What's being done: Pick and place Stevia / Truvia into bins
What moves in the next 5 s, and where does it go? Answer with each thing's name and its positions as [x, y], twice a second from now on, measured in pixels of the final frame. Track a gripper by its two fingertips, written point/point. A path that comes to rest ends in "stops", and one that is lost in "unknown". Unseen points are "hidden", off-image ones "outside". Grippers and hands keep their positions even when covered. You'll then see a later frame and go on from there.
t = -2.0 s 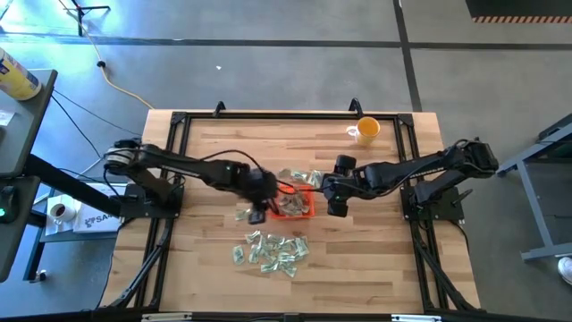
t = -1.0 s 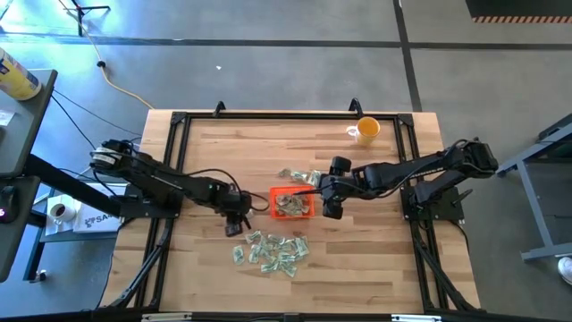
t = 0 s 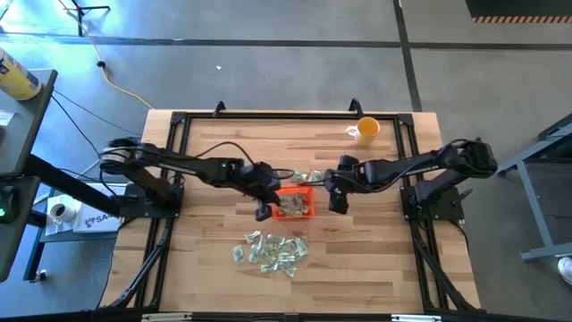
green sweetener packet: [313, 178] [313, 178] [314, 178] [316, 176] hidden [301, 200] stops
green sweetener packet: [285, 174] [285, 174] [285, 174] [285, 174] [285, 174] hidden hidden hidden hidden [290, 200] [290, 200]
robot's left gripper: [281, 200]/[281, 202] [275, 191]/[278, 200] [263, 185]/[266, 192] [263, 176]/[266, 181] [274, 163]/[277, 171] [286, 163]/[290, 175] [280, 173]/[281, 173] [292, 195]/[292, 196] [287, 190]/[290, 200] [272, 172]/[278, 183] [276, 163]/[280, 174]
robot's right gripper: [329, 194]/[333, 178] [319, 183]/[325, 169] [320, 181]/[323, 174] [315, 180]/[315, 180] [300, 204]/[301, 196] [323, 184]/[329, 167] [333, 175]/[340, 160] [323, 179]/[323, 162] [319, 182]/[317, 167] [323, 177]/[323, 173] [305, 186]/[305, 185]

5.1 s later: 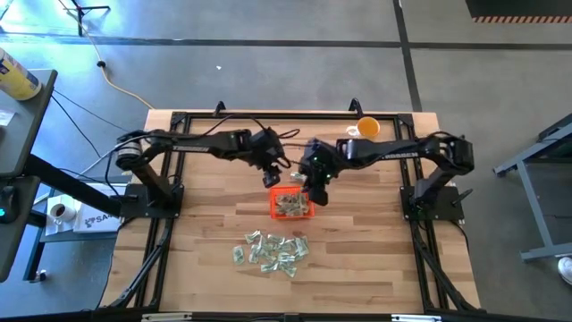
robot's left gripper: [279, 162]/[283, 173] [291, 164]/[293, 175] [295, 167]/[295, 179] [298, 172]/[298, 173] [289, 175]/[289, 175] [286, 196]/[286, 199] [273, 200]/[274, 205] [271, 198]/[272, 202] [258, 194]/[259, 199] [238, 197]/[240, 202] [236, 205]/[238, 210]
robot's right gripper: [302, 191]/[303, 188] [316, 187]/[321, 170] [333, 167]/[341, 149] [336, 170]/[345, 153] [324, 172]/[331, 155] [310, 182]/[314, 165] [305, 189]/[307, 175] [305, 182]/[306, 174] [306, 177]/[306, 177] [302, 182]/[303, 181] [309, 173]/[311, 160]

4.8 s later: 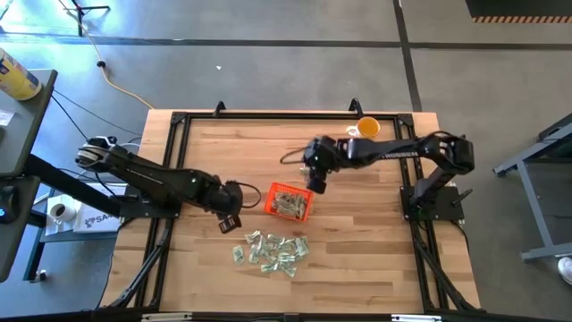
green sweetener packet: [304, 171] hidden hidden hidden hidden hidden [294, 200] stops
green sweetener packet: [253, 237] [253, 237] [253, 237] [253, 237] [253, 237] [253, 237] [254, 237] hidden hidden hidden [281, 202]
robot's left gripper: [233, 206]/[235, 210] [239, 197]/[241, 201] [239, 189]/[242, 193] [235, 208]/[237, 212] [243, 220]/[244, 224] [249, 220]/[253, 233] [250, 229]/[253, 240] [256, 221]/[257, 226] [248, 210]/[248, 210] [278, 200]/[278, 200] [251, 202]/[252, 216]
robot's right gripper: [308, 171]/[310, 164] [308, 175]/[309, 163] [309, 171]/[309, 171] [290, 185]/[290, 185] [289, 202]/[293, 191] [307, 220]/[311, 202] [315, 231]/[320, 213] [313, 226]/[320, 208] [317, 215]/[326, 198] [325, 199]/[336, 182] [325, 202]/[333, 184]

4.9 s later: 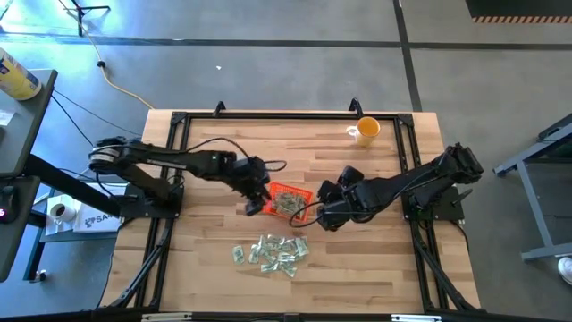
green sweetener packet: [239, 255] hidden hidden hidden hidden hidden [290, 203] stops
robot's left gripper: [264, 195]/[267, 207] [230, 229]/[238, 238] [233, 254]/[244, 259] [231, 246]/[239, 249] [252, 217]/[253, 217] [286, 196]/[287, 197] [268, 207]/[275, 217] [237, 207]/[245, 217] [225, 209]/[233, 218] stops
robot's right gripper: [326, 201]/[335, 184] [317, 197]/[327, 181] [317, 196]/[328, 180] [320, 195]/[328, 177] [335, 197]/[343, 179] [345, 201]/[354, 183] [333, 219]/[337, 199] [316, 256]/[310, 237] [302, 254]/[301, 236] [305, 248]/[305, 241] [307, 240]/[307, 240]

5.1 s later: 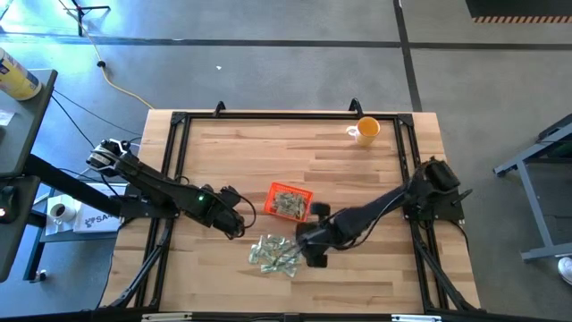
robot's left gripper: [226, 208]/[233, 216] [230, 208]/[237, 217] [230, 206]/[238, 215] [230, 206]/[237, 215] [227, 205]/[234, 214] [228, 206]/[235, 215] [247, 219]/[252, 228] [257, 236]/[264, 243] [263, 240]/[267, 244] [261, 229]/[261, 230] [278, 197]/[281, 200]
robot's right gripper: [307, 235]/[307, 235] [304, 237]/[305, 236] [310, 238]/[311, 229] [315, 247]/[313, 234] [314, 240]/[314, 237] [295, 217]/[295, 215] [312, 215]/[314, 197] [336, 232]/[337, 212] [341, 228]/[343, 209] stops

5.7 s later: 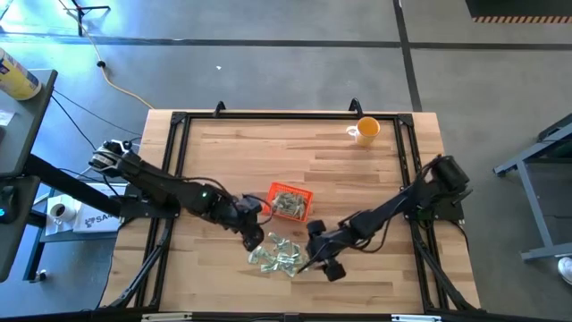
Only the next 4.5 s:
green sweetener packet: [305, 262] hidden hidden hidden hidden hidden hidden [290, 205] stops
robot's left gripper: [256, 224]/[262, 233] [253, 231]/[257, 238] [253, 229]/[257, 236] [254, 223]/[258, 230] [252, 220]/[256, 228] [251, 224]/[255, 231] [251, 223]/[255, 230] [265, 234]/[267, 242] [274, 242]/[274, 250] [274, 235]/[273, 243]
robot's right gripper: [314, 269]/[307, 250] [309, 268]/[305, 250] [304, 252]/[304, 251] [304, 212]/[304, 210] [300, 213]/[302, 198] [296, 207]/[296, 199] [293, 204]/[293, 202] [309, 228]/[308, 211] [325, 242]/[324, 220] [332, 246]/[332, 224]

